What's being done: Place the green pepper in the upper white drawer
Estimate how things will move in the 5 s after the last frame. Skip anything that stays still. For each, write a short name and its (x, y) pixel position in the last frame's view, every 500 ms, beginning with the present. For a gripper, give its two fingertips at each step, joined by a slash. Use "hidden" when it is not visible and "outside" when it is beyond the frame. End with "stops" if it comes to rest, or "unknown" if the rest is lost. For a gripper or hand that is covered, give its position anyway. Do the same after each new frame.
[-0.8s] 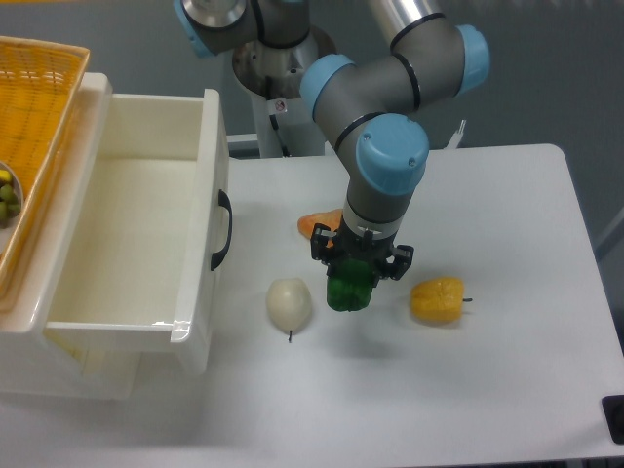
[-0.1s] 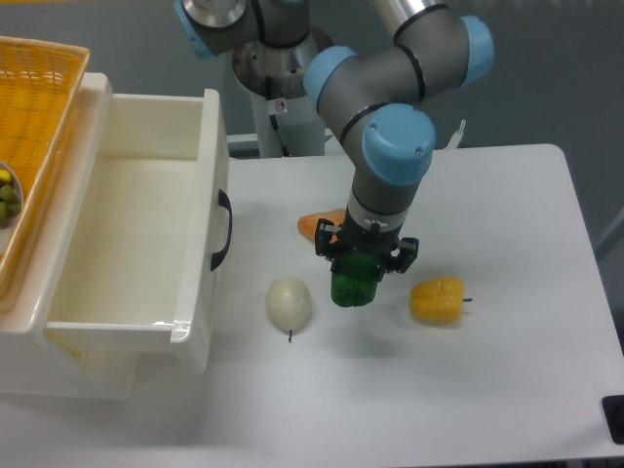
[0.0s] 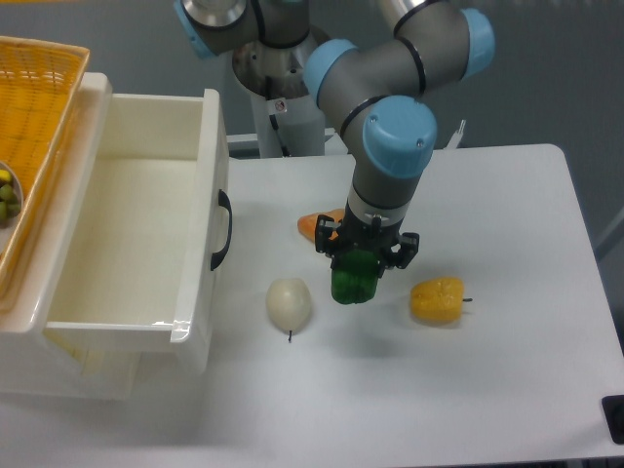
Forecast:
green pepper: (356, 277) (340, 261) (305, 230) (261, 200) (218, 187) (181, 182) (161, 184) (154, 186) (147, 188) (174, 246) (160, 286)
gripper: (367, 273)/(348, 269) (351, 257)/(332, 255) (316, 224)/(295, 222) (273, 186)/(249, 183) (225, 181)/(200, 176) (196, 174)/(168, 168) (172, 184)/(140, 175) (166, 185)/(126, 174) (170, 186)/(123, 172) (189, 183)/(119, 164) (188, 183)/(119, 163)

